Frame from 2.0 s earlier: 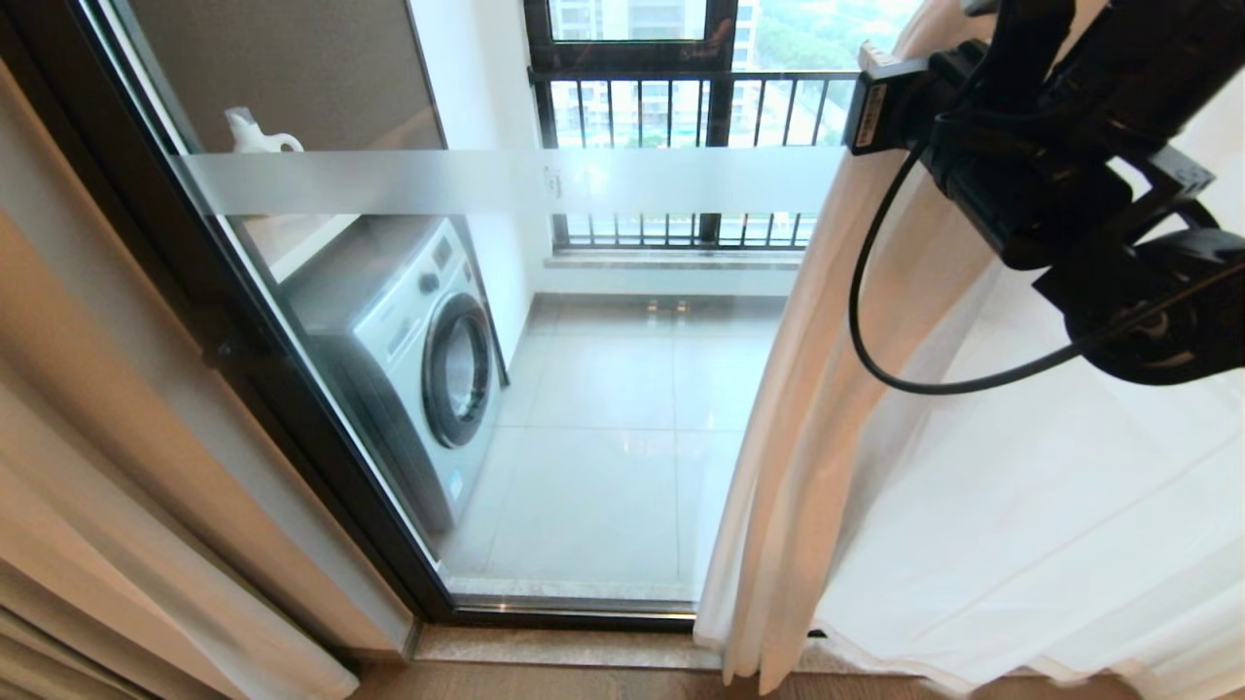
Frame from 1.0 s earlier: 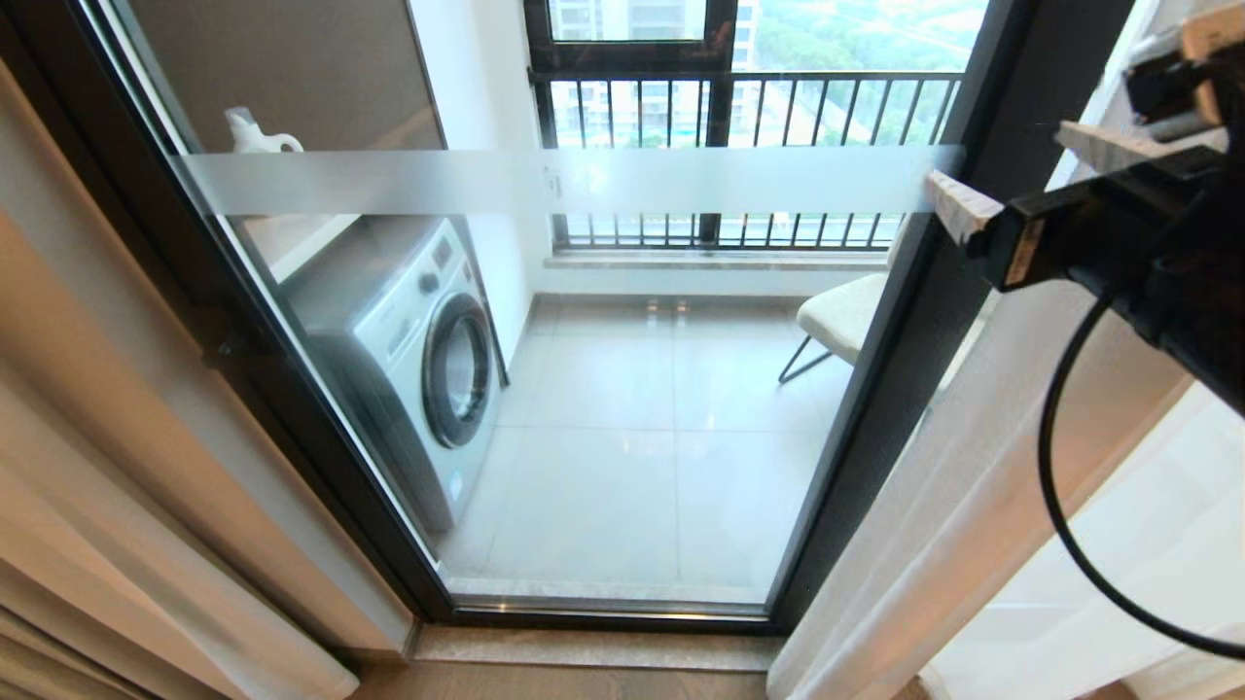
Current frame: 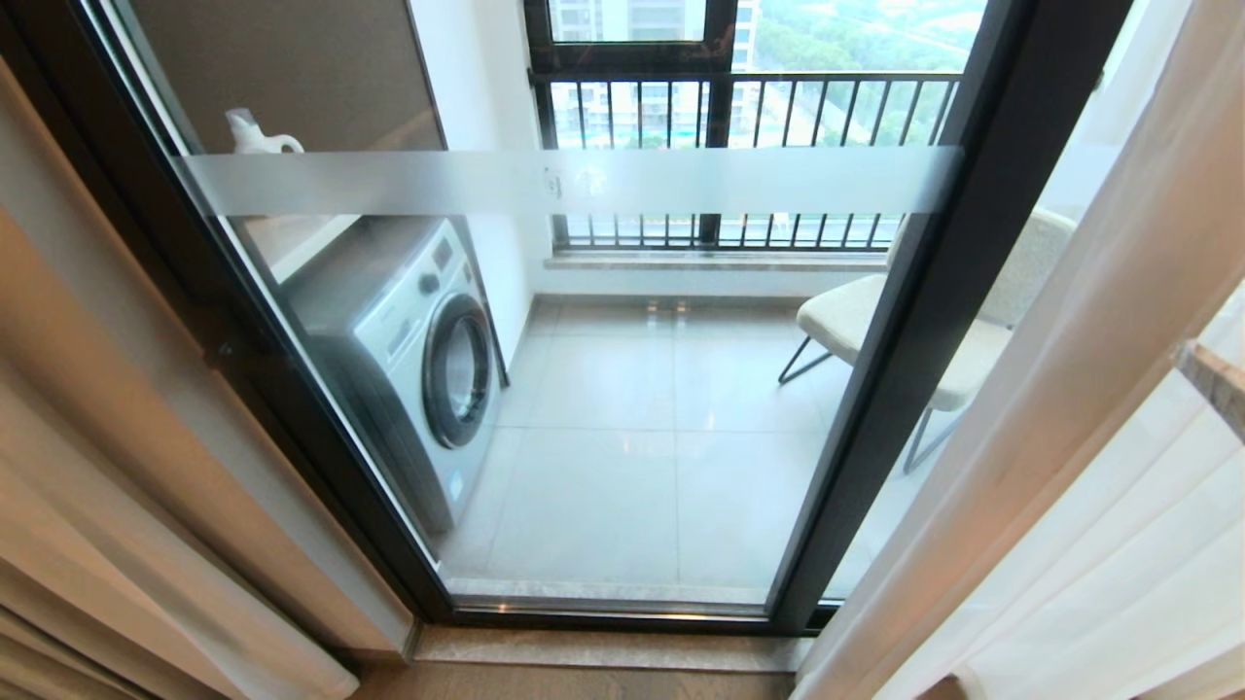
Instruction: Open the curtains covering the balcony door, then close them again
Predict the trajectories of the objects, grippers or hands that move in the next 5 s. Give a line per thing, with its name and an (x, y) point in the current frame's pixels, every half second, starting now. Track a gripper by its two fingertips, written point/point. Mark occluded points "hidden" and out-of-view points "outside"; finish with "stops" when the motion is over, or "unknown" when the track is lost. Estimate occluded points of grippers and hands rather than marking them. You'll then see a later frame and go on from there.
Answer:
white sheer curtain: (1099, 437) (1085, 428) (1080, 424) stops
robot's right gripper: (1161, 357)/outside outside outside outside outside outside outside outside stops

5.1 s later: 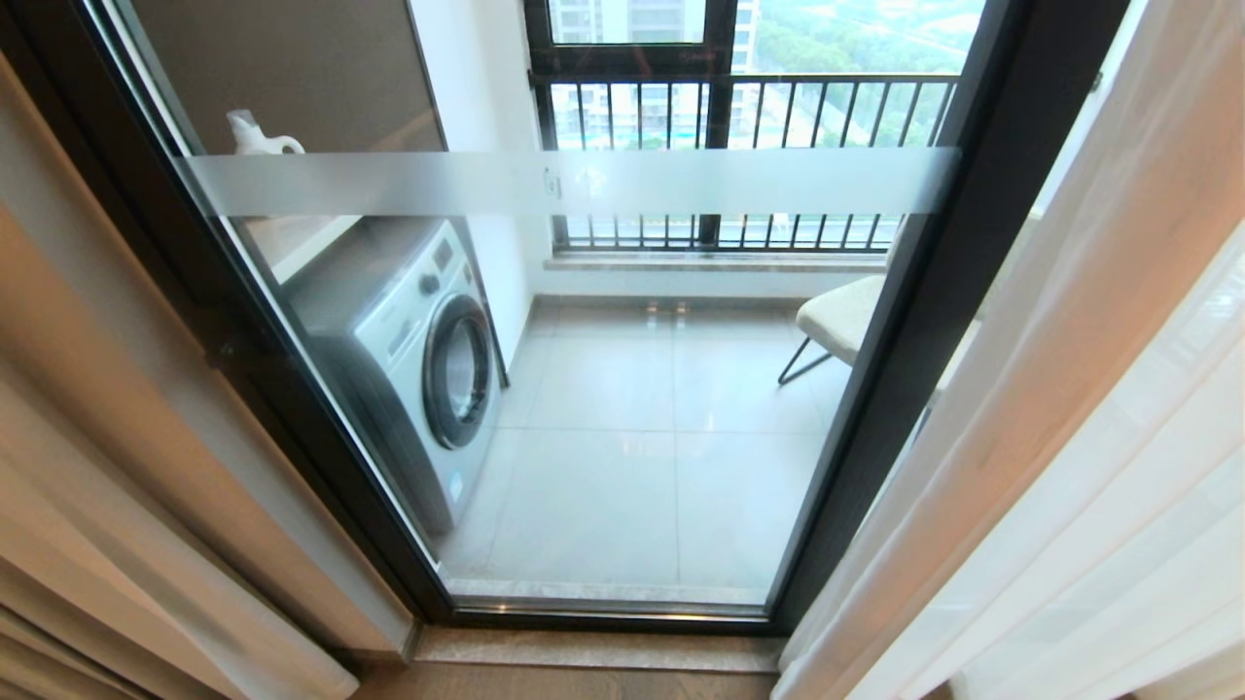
white sheer curtain: (1074, 424) (1091, 441) (1109, 496) (1129, 535) (1139, 558) stops
white sheer curtain: (117, 521) (125, 507) (140, 476) (159, 429) (171, 400) stops

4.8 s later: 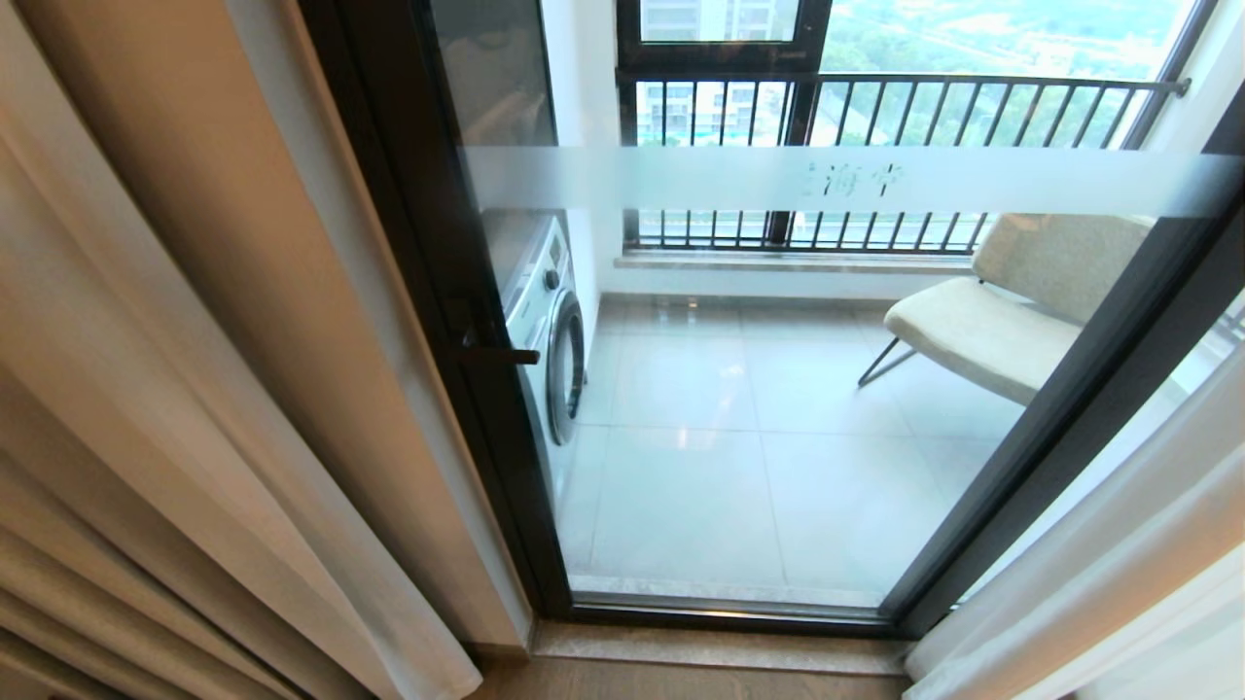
white sheer curtain: (175, 393) (175, 393) (175, 393) (175, 393) (175, 393) (176, 390) (184, 385) (202, 379) (228, 371) (247, 367) (250, 364)
robot's left gripper: outside outside outside outside/(17, 116) outside/(42, 119) (3, 126)/(7, 125) (37, 103)/(41, 102) (105, 37)/(109, 36) outside outside outside

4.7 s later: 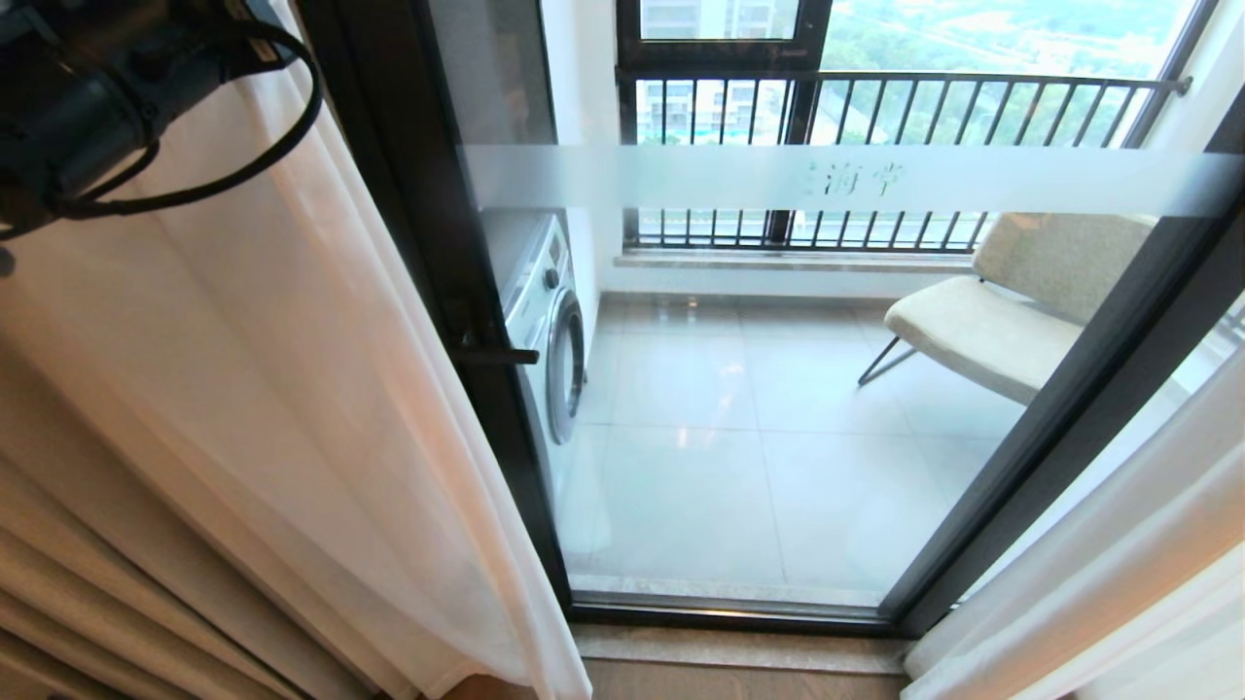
white sheer curtain: (1142, 564) (1135, 551) (1126, 535) (1106, 486) (1083, 436) (1055, 404) (1019, 381) (978, 362) (931, 349) (898, 347) (875, 346)

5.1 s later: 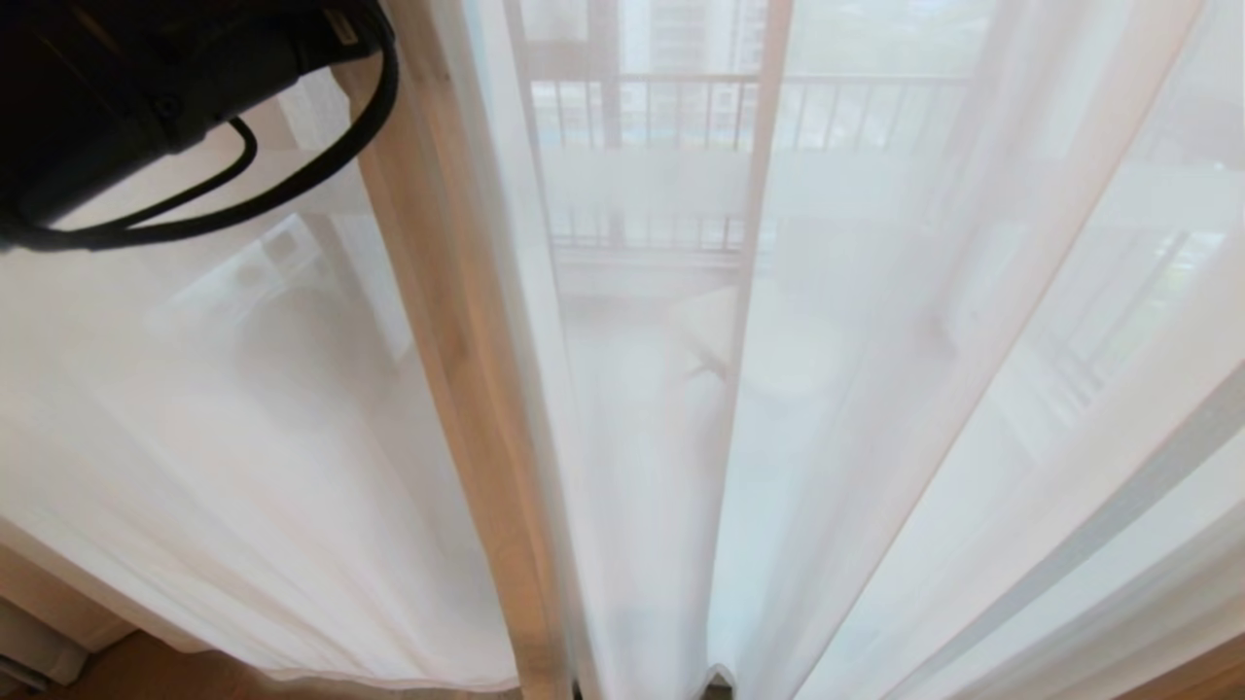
white sheer curtain: (871, 346) (857, 342) (851, 341) (843, 340) (840, 340) (850, 340) (870, 340) (875, 340) (864, 340) (836, 340) (811, 340)
white sheer curtain: (263, 350) (266, 350) (273, 350) (276, 350) (280, 350) (311, 346) (378, 341) (399, 340) (357, 343) (293, 354) (246, 363)

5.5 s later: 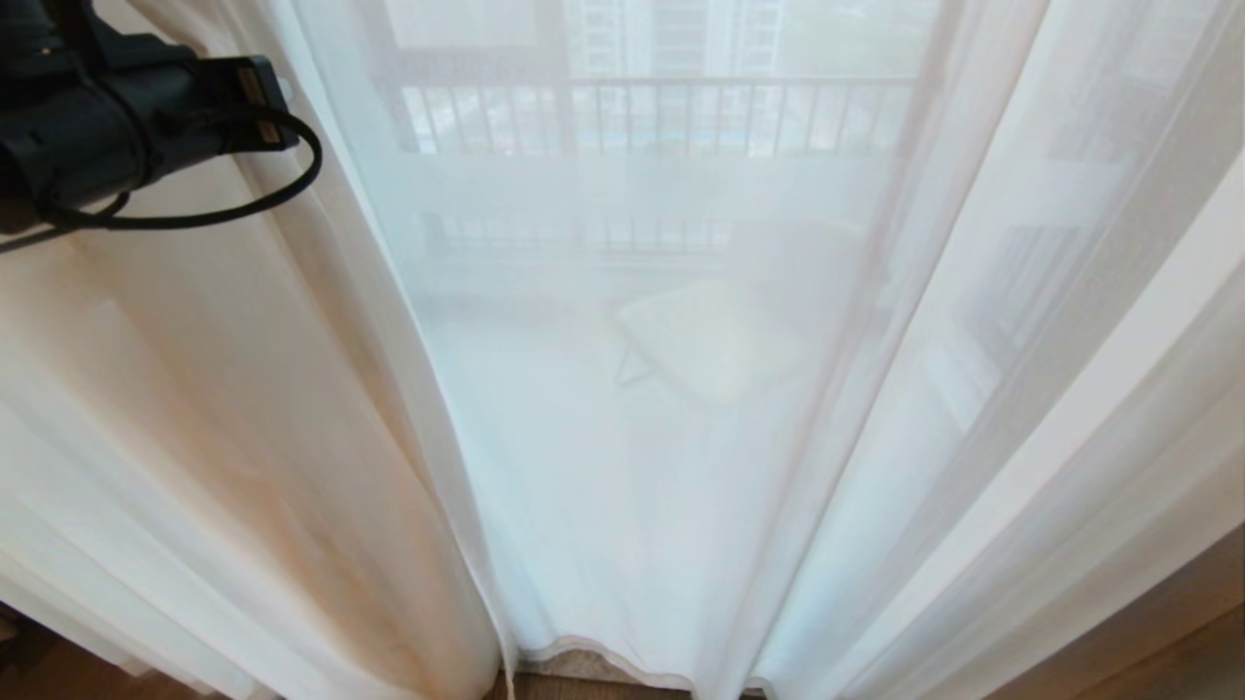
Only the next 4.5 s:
white sheer curtain: (218, 369) (216, 369) (226, 368) (242, 364) stops
robot's left gripper: (295, 86)/(299, 85) (237, 109)/(293, 105) (161, 120)/(273, 111) (30, 187)/(180, 177) outside/(32, 267) outside outside outside outside (60, 684)/(64, 685)

